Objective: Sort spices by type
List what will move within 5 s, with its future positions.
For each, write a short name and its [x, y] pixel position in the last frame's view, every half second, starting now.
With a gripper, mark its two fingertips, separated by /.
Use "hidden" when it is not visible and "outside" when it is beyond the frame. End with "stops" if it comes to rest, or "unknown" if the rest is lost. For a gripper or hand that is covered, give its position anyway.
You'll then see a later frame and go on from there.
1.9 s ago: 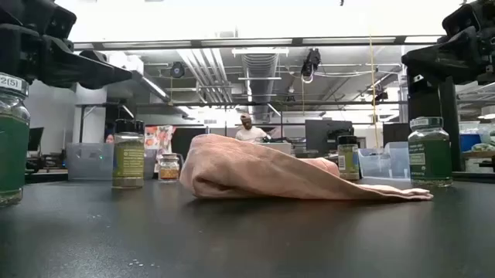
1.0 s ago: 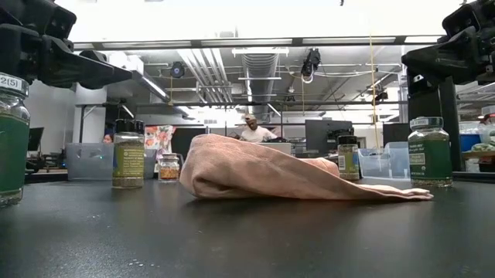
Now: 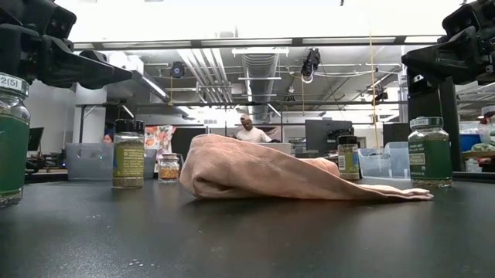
left gripper: [132, 74]/[131, 76] [135, 73]/[132, 75] [131, 58]/[134, 68] [125, 35]/[138, 58] [135, 31]/[143, 55] [145, 27]/[148, 53] [168, 25]/[165, 48] [189, 37]/[177, 50] [192, 48]/[175, 51] [188, 53]/[172, 55] [185, 40]/[170, 43]
right gripper: [401, 58]/[403, 62] [401, 58]/[403, 62] [399, 51]/[400, 55] [395, 36]/[396, 40] [396, 24]/[394, 30] [398, 13]/[393, 20] [381, 23]/[380, 29] [372, 63]/[376, 67] [373, 83]/[377, 86] [367, 77]/[370, 81] [369, 65]/[373, 75]

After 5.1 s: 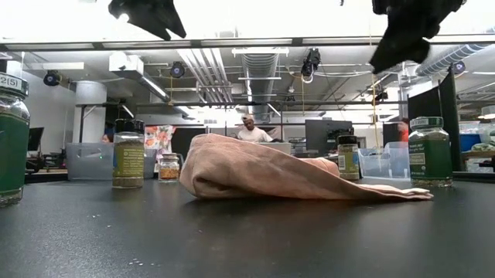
green-labelled spice jar with green lid: [429, 152] [429, 152] [429, 152] [429, 152] [430, 151] [387, 112] [338, 92] [304, 110] [276, 129] [269, 144] [268, 146]
left gripper: [185, 37]/[169, 40] [183, 33]/[168, 36] [183, 32]/[168, 34] [183, 32]/[168, 34] [182, 33]/[167, 36] [182, 34]/[168, 38] [180, 30]/[167, 37] [166, 15]/[156, 23] [154, 2]/[146, 12] stops
right gripper: [370, 63]/[374, 73] [407, 91]/[422, 96] [414, 120]/[435, 121] [411, 136]/[438, 135] [415, 139]/[435, 137] [379, 97]/[393, 98] [336, 75]/[342, 77] [303, 95]/[305, 97] [276, 116]/[276, 117] [270, 131]/[271, 131] [268, 134]/[269, 134]

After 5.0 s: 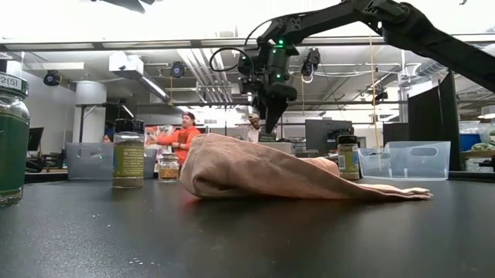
green-labelled spice jar with green lid: [268, 146] [267, 148] [268, 153] [267, 155] [261, 154] stops
right gripper: [268, 134]/[269, 134] [268, 135]/[268, 135] [268, 141]/[269, 140] [268, 143]/[267, 140] [264, 141]/[259, 135] [261, 137]/[258, 131] [259, 126]/[257, 123] [258, 112]/[258, 110] [263, 139]/[263, 137] [261, 143]/[261, 141] [264, 145]/[265, 142]

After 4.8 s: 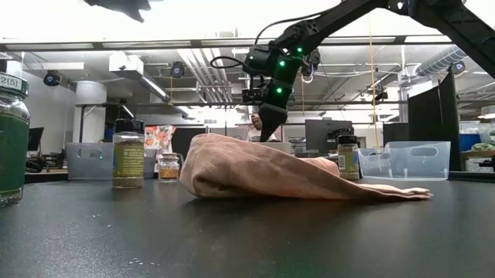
left gripper: [151, 9]/[143, 22] [151, 10]/[143, 22] [151, 10]/[143, 23] [154, 13]/[146, 26] [166, 22]/[157, 31] [185, 20]/[175, 28] [205, 18]/[192, 25] [223, 28]/[209, 35] [241, 39]/[227, 46] [250, 44]/[239, 52] [246, 46]/[241, 57]
right gripper: [261, 144]/[262, 141] [267, 146]/[268, 144] [273, 143]/[273, 141] [274, 117]/[275, 115] [279, 88]/[281, 87] [293, 74]/[295, 75] [308, 60]/[310, 63] [320, 74]/[323, 76] [333, 88]/[335, 90] [342, 90]/[345, 92] [349, 85]/[352, 89]

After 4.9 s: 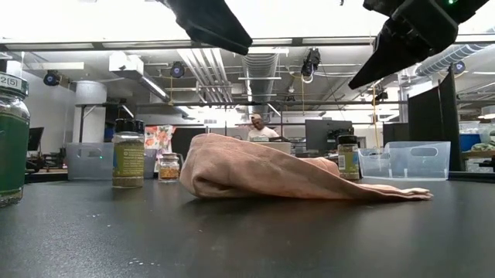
left gripper: [251, 44]/[246, 55] [223, 55]/[219, 64] [199, 71]/[197, 77] [183, 96]/[182, 97] [170, 119]/[172, 115] [173, 136]/[176, 133] [171, 154]/[172, 151] [169, 164]/[170, 160] [169, 164]/[170, 161] [172, 159]/[173, 156] [176, 150]/[178, 148]
right gripper: [348, 85]/[351, 88] [350, 87]/[354, 90] [348, 92]/[351, 95] [340, 100]/[343, 103] [333, 108]/[336, 111] [333, 119]/[336, 121] stops

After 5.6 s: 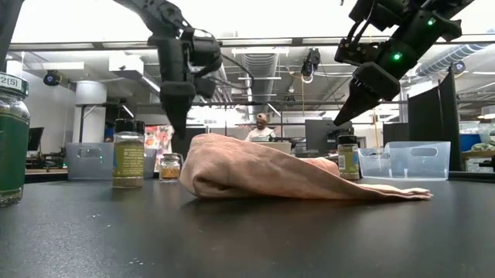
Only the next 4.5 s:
small glass jar of orange spice: [170, 168] [170, 168] [170, 168] [170, 168] [170, 168] [171, 160] [173, 141] [174, 122] [164, 113] [138, 121]
left gripper: [182, 140]/[183, 137] [176, 137]/[178, 134] [166, 151]/[167, 149] [166, 162]/[166, 159] [172, 166]/[168, 162] [176, 161]/[170, 156] [176, 142]/[172, 137] [176, 123]/[174, 119] [167, 114]/[161, 110] [143, 122]/[132, 119]

